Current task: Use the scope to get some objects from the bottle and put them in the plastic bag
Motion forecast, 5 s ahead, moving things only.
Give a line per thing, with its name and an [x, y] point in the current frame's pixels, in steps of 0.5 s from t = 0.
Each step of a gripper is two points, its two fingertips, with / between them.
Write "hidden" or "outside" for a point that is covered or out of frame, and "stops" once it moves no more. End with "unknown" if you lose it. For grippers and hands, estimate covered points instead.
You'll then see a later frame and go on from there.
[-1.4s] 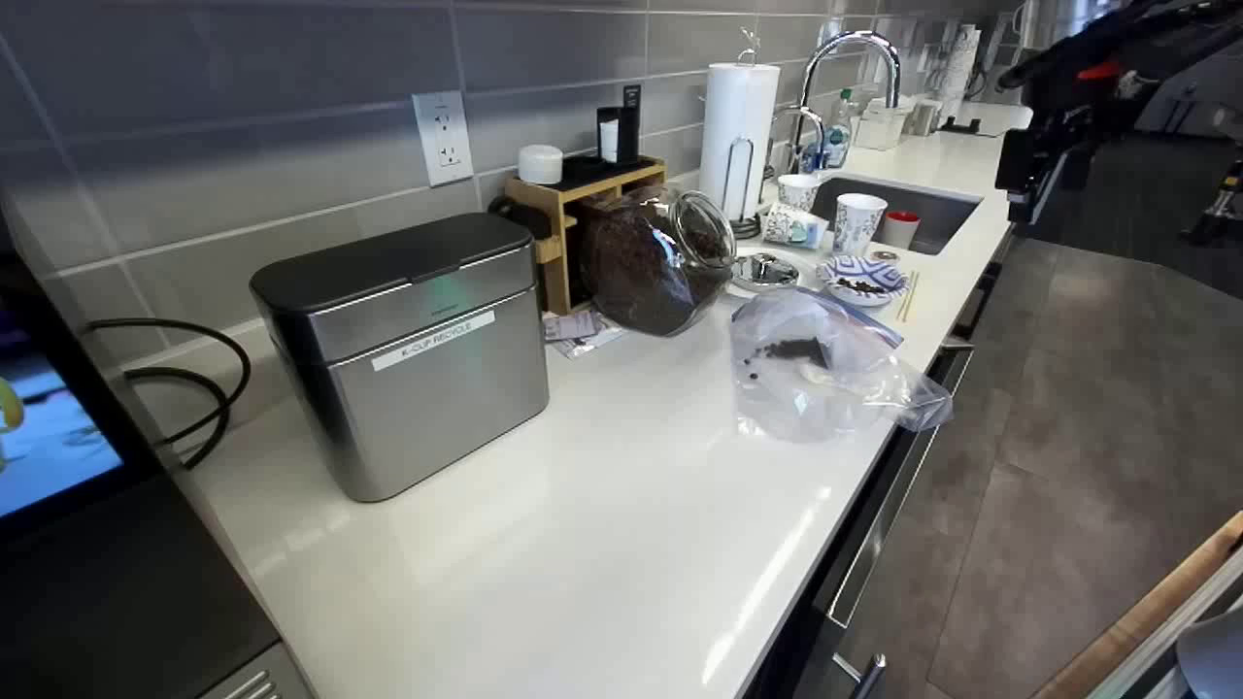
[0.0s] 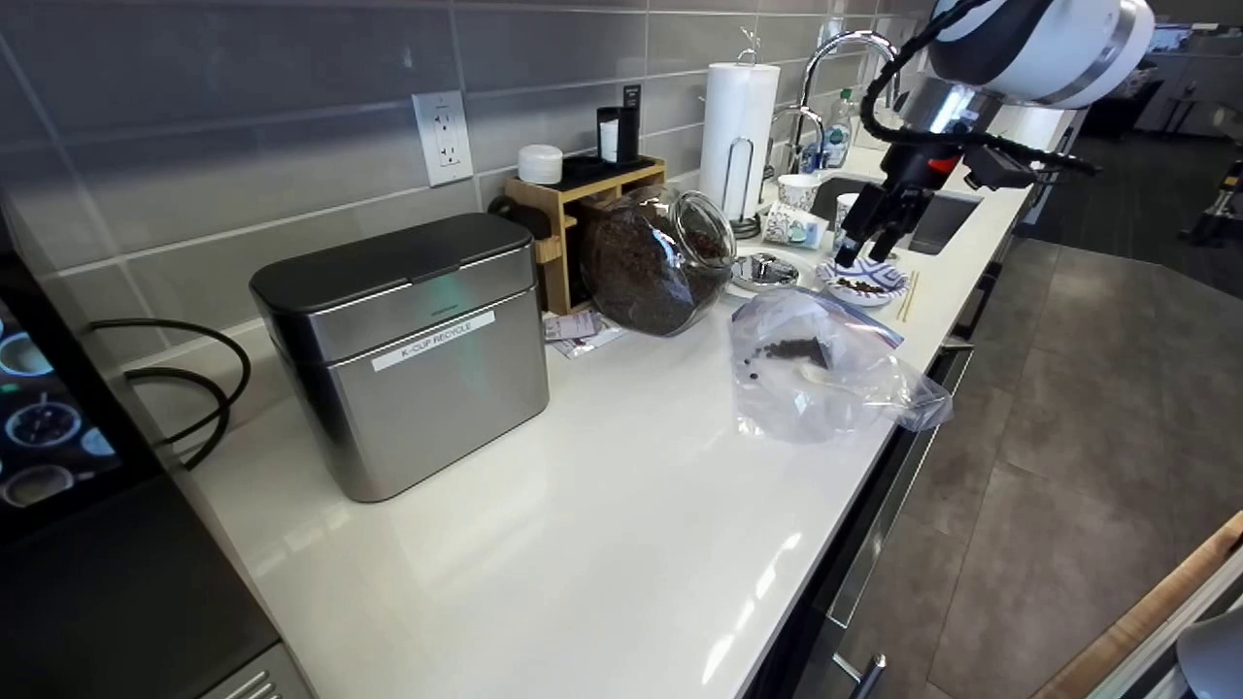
gripper: [873, 260]/[842, 265] [836, 282]/[822, 284] [807, 294]/[807, 294] [807, 308]/[801, 308] [810, 304]/[797, 305] [808, 308]/[796, 310] [812, 298]/[799, 301] [820, 281]/[804, 283] [827, 266]/[811, 261] [818, 257]/[803, 237] [780, 265]/[760, 239]

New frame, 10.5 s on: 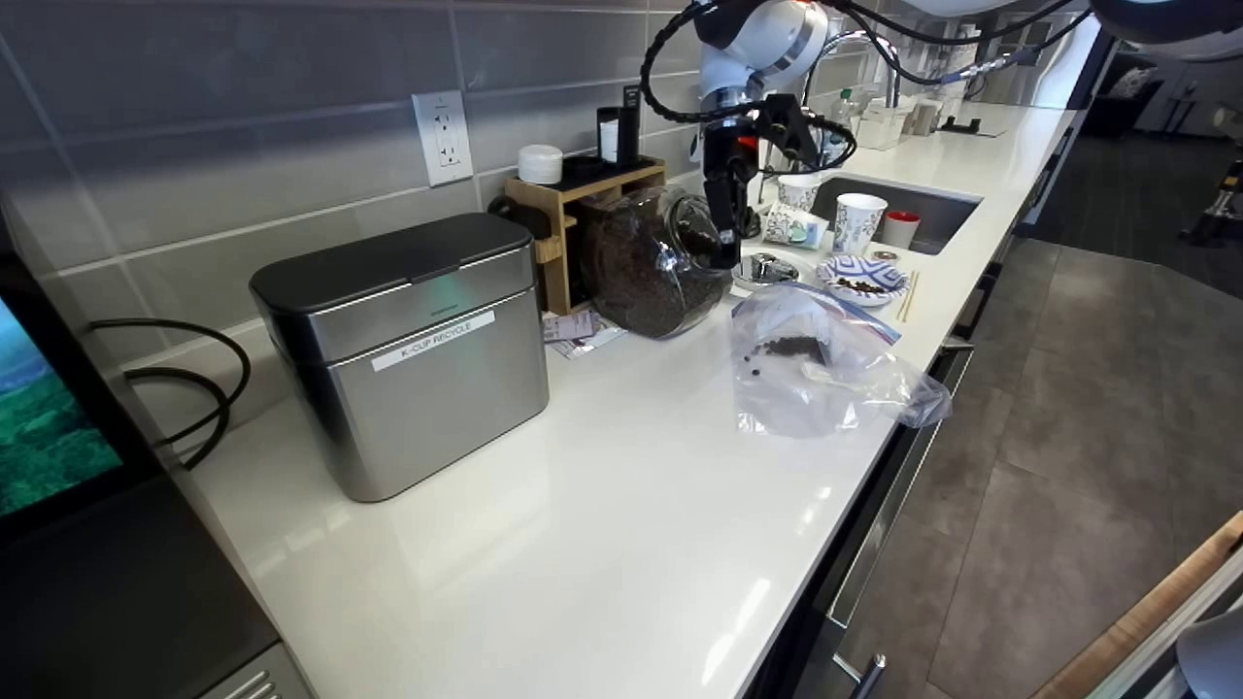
metal scoop: [684, 260] [684, 262] [685, 262] [682, 257] [692, 247] [708, 232] [741, 217] [788, 231] [834, 242] [857, 251] [854, 258]
gripper: [730, 264]/[729, 263] [730, 264]/[730, 263] [731, 265]/[730, 264] [729, 262]/[729, 261] [734, 253]/[734, 252] [750, 242]/[750, 241] [781, 225]/[781, 224] [833, 238]/[833, 237] [892, 247]/[892, 246] [908, 256]/[908, 255] [899, 262]/[899, 261]

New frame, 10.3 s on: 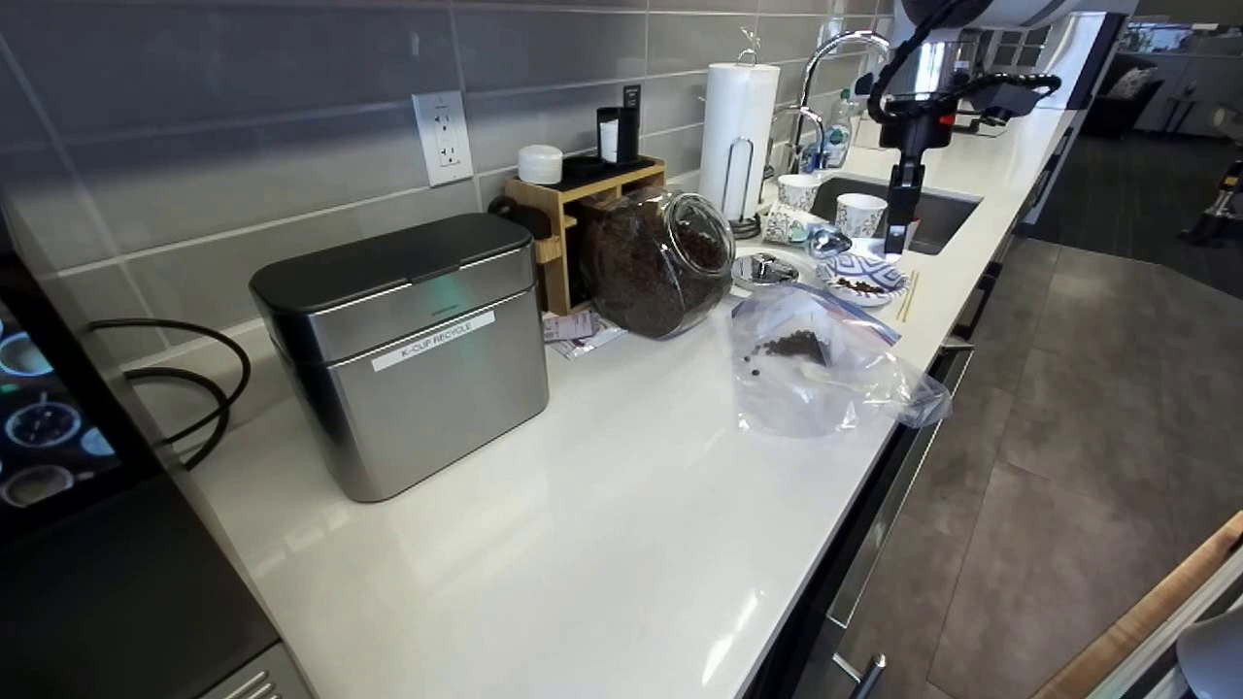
metal scoop: [845, 245] [828, 239] [797, 232] [757, 234] [733, 242] [720, 251] [714, 257] [708, 261] stops
gripper: [891, 253]/[891, 254] [875, 251]/[875, 251] [840, 242]/[840, 242] [796, 244]/[796, 243] [774, 249]/[774, 248] [759, 255]/[758, 254] [751, 261]/[750, 260] [747, 261]/[746, 260] [753, 266]/[737, 255] [776, 258]/[742, 233] [809, 253]/[777, 223]

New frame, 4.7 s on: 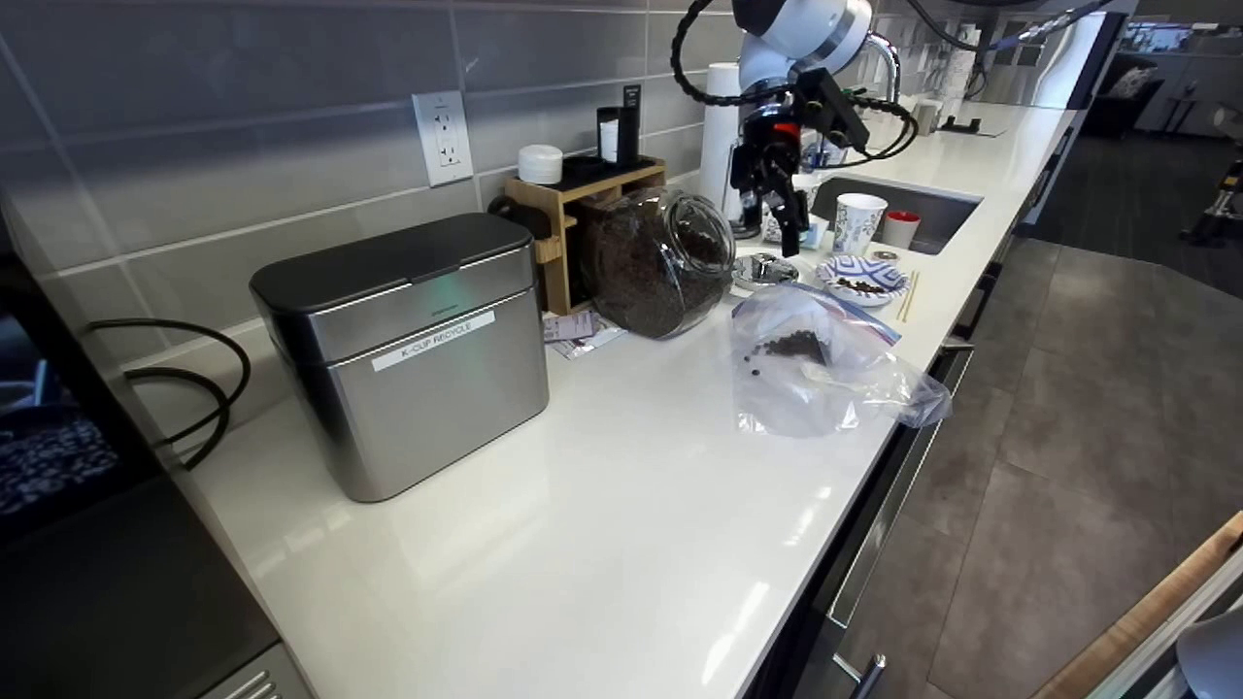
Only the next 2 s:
gripper: [787, 256]/[753, 228] [817, 257]/[789, 227] [820, 272]/[800, 252] [832, 252]/[814, 240] [863, 218]/[847, 209]

